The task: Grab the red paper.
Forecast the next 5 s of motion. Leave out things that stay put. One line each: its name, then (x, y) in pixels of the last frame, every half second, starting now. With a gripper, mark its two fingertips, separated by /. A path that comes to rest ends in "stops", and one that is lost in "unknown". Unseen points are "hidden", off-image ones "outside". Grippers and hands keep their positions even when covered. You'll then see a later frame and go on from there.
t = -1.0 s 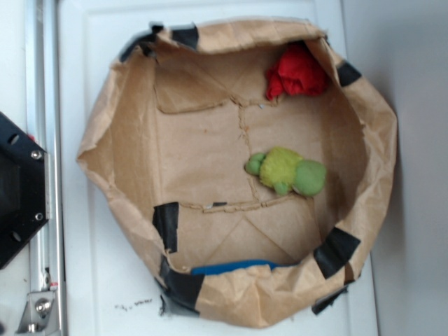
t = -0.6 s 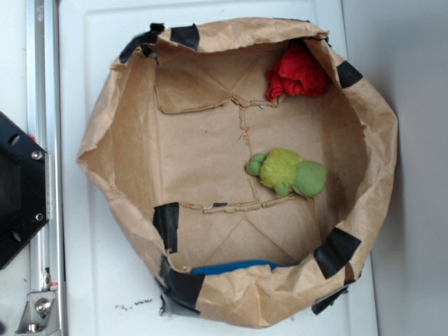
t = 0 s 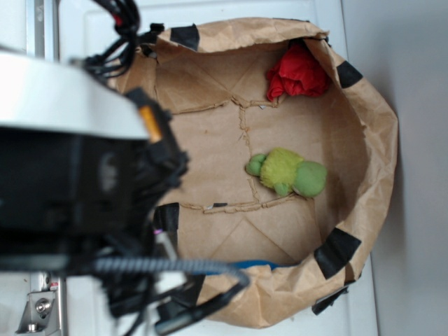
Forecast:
black robot gripper: (143, 144)/(158, 234) (175, 135)/(186, 216) (206, 126)/(214, 198) (236, 115)/(243, 183) (264, 104)/(273, 171) (284, 95)/(294, 161) (269, 98)/(279, 159) (255, 101)/(264, 158) (258, 84)/(266, 140) (276, 73)/(285, 129) (294, 62)/(305, 118)

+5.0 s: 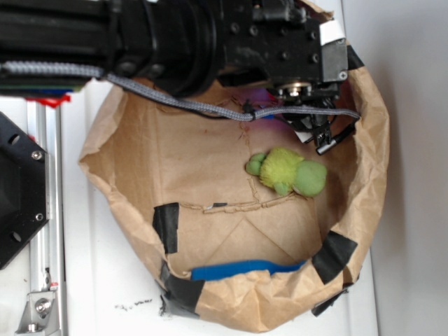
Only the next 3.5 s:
crumpled red paper: (297, 72) hidden hidden hidden hidden (297, 112) (283, 156) (283, 159)
black robot gripper: (294, 62)/(305, 118) (297, 57)/(306, 113) (287, 56)/(309, 98) (290, 59)/(309, 92) (293, 73)/(302, 92) (284, 101)/(291, 122) (270, 141)/(272, 166) (270, 140)/(265, 168)

